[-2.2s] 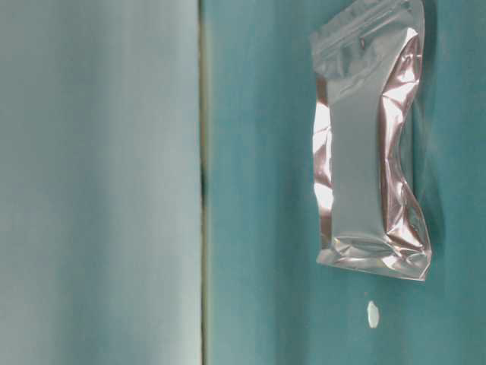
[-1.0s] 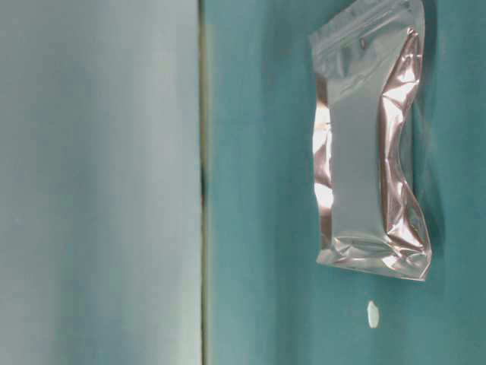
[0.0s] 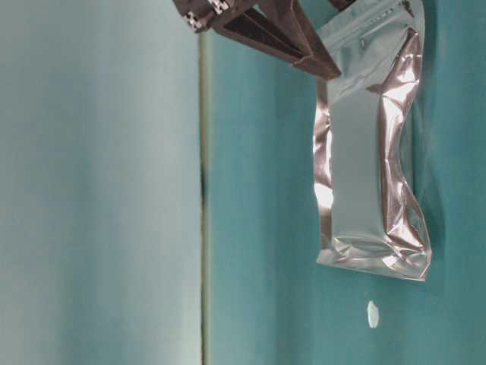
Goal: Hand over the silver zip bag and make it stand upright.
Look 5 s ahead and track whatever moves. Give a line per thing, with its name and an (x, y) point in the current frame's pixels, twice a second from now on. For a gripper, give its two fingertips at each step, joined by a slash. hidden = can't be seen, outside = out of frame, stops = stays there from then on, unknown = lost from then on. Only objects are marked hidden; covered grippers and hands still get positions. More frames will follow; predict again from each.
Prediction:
silver zip bag: (368, 144) (368, 150) (338, 128) (293, 101) (207, 83) (191, 128) (216, 151) (230, 160) (236, 162) stops
left gripper: (337, 75)/(363, 27) (365, 80)/(380, 59) (293, 64)/(304, 52) (214, 50)/(220, 45) (130, 62)/(133, 61) (123, 123)/(126, 123) (153, 151)/(154, 150) (173, 165)/(174, 164) (182, 168)/(183, 167) (185, 169)/(186, 167) (187, 168)/(188, 167)

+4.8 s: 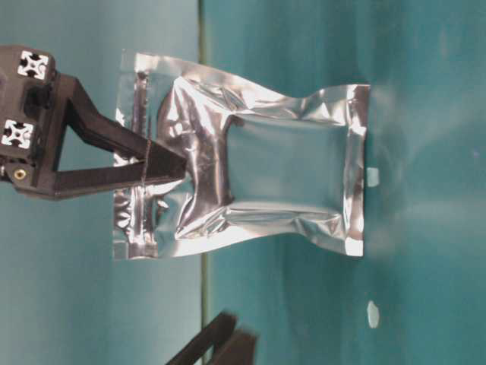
left gripper: (186, 169)/(187, 167) (188, 167)/(189, 166) (190, 167)/(191, 165) (191, 166)/(192, 164) (191, 168)/(191, 166) (205, 148)/(187, 160) (170, 133)/(148, 148) (111, 99)/(98, 99) (45, 54)/(46, 30) (15, 32)/(18, 24) outside
right gripper: (249, 332)/(229, 314) (307, 223)/(283, 221) (333, 166)/(305, 173) (342, 155)/(314, 163) (341, 154)/(323, 159) (339, 157)/(330, 159) (339, 159)/(332, 160) (340, 160)/(332, 162) (341, 162)/(333, 164) (342, 165)/(334, 166) (342, 167)/(335, 168)

